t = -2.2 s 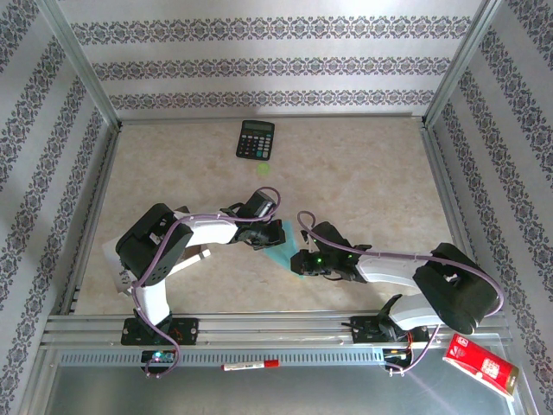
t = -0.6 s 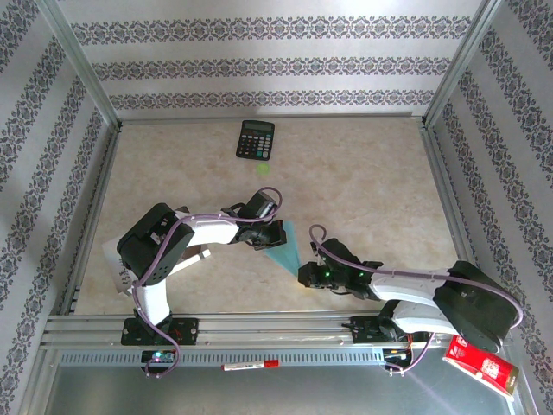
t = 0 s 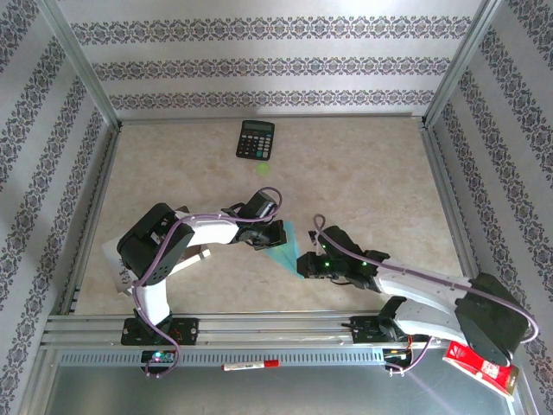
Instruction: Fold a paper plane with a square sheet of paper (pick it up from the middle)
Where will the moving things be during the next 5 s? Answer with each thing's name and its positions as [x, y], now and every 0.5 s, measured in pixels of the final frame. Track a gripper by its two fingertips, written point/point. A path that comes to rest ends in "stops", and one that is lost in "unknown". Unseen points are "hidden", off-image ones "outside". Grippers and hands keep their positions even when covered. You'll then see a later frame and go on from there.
robot's right gripper: [297, 267]/[298, 267] [287, 261]/[288, 261] [290, 262]/[290, 262] [290, 262]/[290, 262] [290, 262]/[290, 262] [290, 262]/[290, 262] [293, 266]/[293, 266] [296, 273]/[296, 273] [305, 286]/[305, 286] [301, 272]/[301, 272] [296, 269]/[296, 269]

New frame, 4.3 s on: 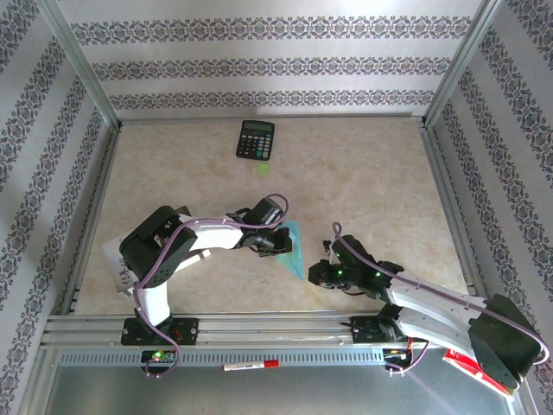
robot's left gripper: [289, 250]/[289, 250] [289, 250]/[289, 250] [289, 249]/[291, 249] [289, 254]/[289, 254] [294, 259]/[294, 259] [294, 258]/[294, 258] [290, 247]/[290, 247] [285, 236]/[285, 236] [276, 216]/[276, 216] [254, 205]/[258, 203] [274, 242]/[282, 239]
robot's right gripper: [308, 277]/[308, 277] [296, 269]/[296, 269] [296, 269]/[296, 269] [296, 269]/[296, 269] [296, 269]/[296, 269] [296, 270]/[296, 270] [297, 270]/[297, 270] [297, 270]/[297, 270] [298, 269]/[298, 269] [301, 271]/[302, 271] [304, 246]/[311, 248]

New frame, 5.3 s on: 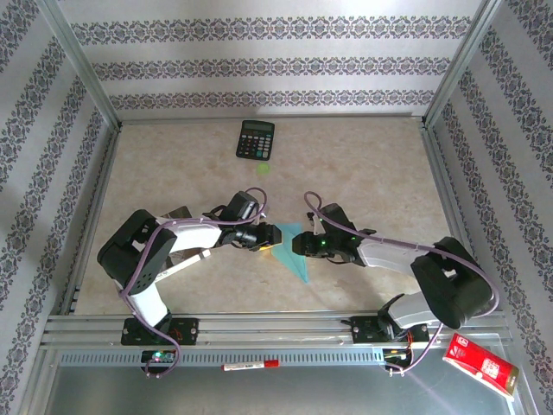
light blue folded paper: [290, 248] [296, 244] [311, 229] [319, 221] [297, 243] [295, 244] [295, 240] [293, 232] [292, 227] [288, 229] [285, 230]
robot's left gripper: [273, 244]/[282, 242] [273, 243]/[281, 241] [240, 214]/[249, 209] [208, 211]/[218, 204] [202, 213]/[213, 204] [268, 249]/[274, 247] [284, 237]/[286, 236] [266, 222]/[273, 219] [288, 232]/[288, 232] [281, 236]/[281, 236] [279, 236]/[279, 236]
robot's right gripper: [293, 246]/[301, 247] [292, 248]/[296, 249] [316, 211]/[316, 211] [312, 229]/[312, 229] [269, 251]/[276, 247] [307, 246]/[315, 246] [292, 259]/[295, 259] [308, 225]/[319, 230] [307, 230]/[320, 235] [297, 226]/[310, 231] [296, 226]/[302, 229]

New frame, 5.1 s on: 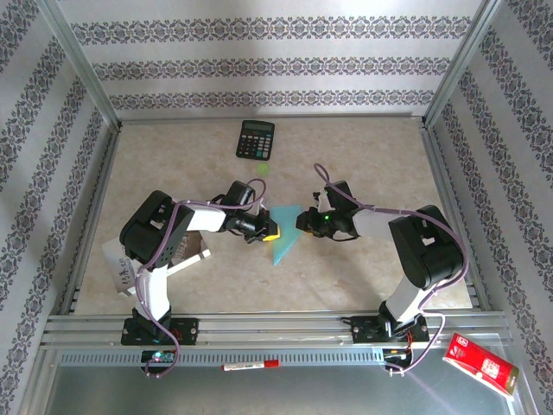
light blue folded paper: [285, 230] [286, 235] [286, 240] [286, 241] [286, 242] [285, 242] [285, 243] [286, 245] [288, 248] stops
robot's left gripper: [279, 235]/[279, 235] [278, 235]/[279, 234] [278, 245]/[288, 249] [277, 251]/[289, 263] [280, 245]/[289, 254] [281, 249]/[284, 252] [281, 250]/[284, 253] [285, 254]/[285, 254] [283, 262]/[283, 262] [289, 262]/[289, 262] [289, 259]/[289, 259]
robot's right gripper: [296, 226]/[300, 228] [299, 230]/[299, 230] [297, 240]/[297, 240] [297, 237]/[297, 237] [296, 237]/[296, 237] [296, 238]/[296, 238] [295, 239]/[295, 239] [295, 236]/[297, 238] [308, 229]/[312, 234] [310, 225]/[316, 229] [307, 226]/[314, 229]

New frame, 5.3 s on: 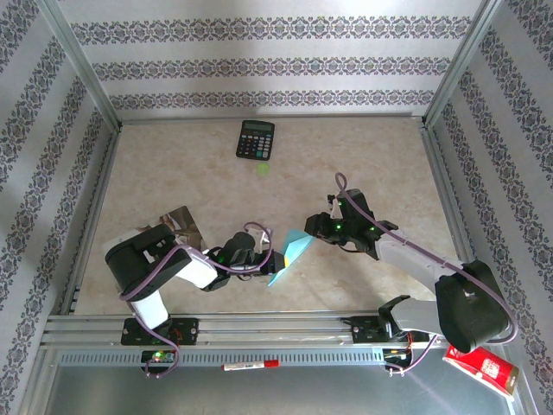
robot's left gripper: [287, 262]/[287, 262] [286, 258]/[286, 258] [284, 256]/[284, 256] [283, 255]/[283, 255] [283, 254]/[283, 254] [282, 254]/[282, 254] [282, 254]/[282, 254] [279, 256]/[280, 254] [267, 261]/[274, 257] [266, 263]/[277, 260] [274, 266]/[282, 265]
robot's right gripper: [305, 228]/[312, 230] [300, 233]/[306, 235] [293, 234]/[299, 236] [286, 237]/[291, 238] [284, 239]/[287, 240] stops

